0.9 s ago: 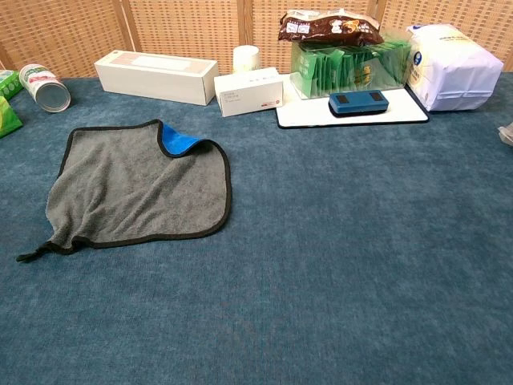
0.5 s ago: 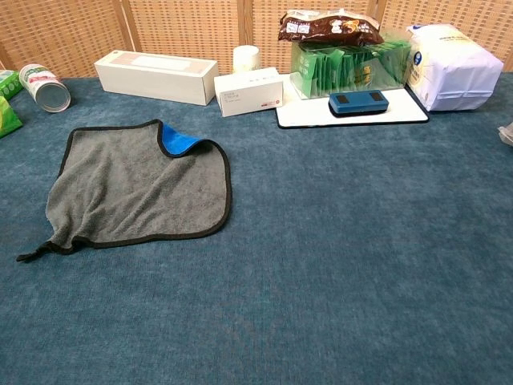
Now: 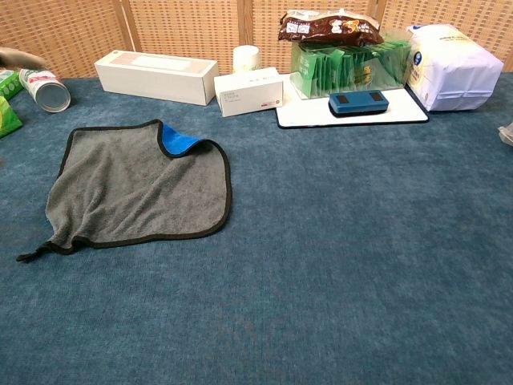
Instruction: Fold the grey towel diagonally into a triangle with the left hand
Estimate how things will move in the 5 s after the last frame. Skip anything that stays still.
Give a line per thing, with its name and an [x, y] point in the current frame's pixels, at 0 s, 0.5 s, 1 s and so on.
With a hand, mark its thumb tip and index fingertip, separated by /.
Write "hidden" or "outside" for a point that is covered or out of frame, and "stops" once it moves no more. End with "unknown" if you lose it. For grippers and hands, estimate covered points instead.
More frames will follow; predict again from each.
grey and blue towel: [138, 185] [138, 185] [138, 185] [138, 185] [138, 184] [137, 184] [137, 184] [137, 184] [133, 186] [126, 191] [119, 197]
left robot hand: [2, 163]/[47, 64] [99, 148]/[147, 78] [138, 152]/[188, 92] [166, 159]/[210, 114] [183, 155]/[209, 130] [182, 146]/[191, 128] [179, 141]/[182, 127] [175, 143]/[178, 129] [157, 148]/[160, 132] [122, 162]/[125, 146] [85, 189]/[88, 173]

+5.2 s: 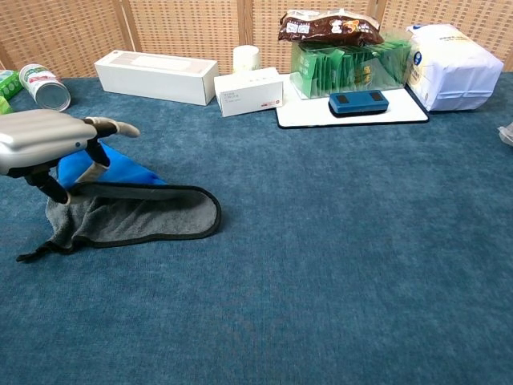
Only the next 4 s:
left robot hand: [75, 199]/[78, 182] [76, 208]/[72, 191] [58, 222]/[54, 207] [49, 228]/[47, 214] [46, 227]/[46, 212] [46, 218]/[76, 181] [35, 204]/[113, 132] [17, 181]/[86, 101] outside

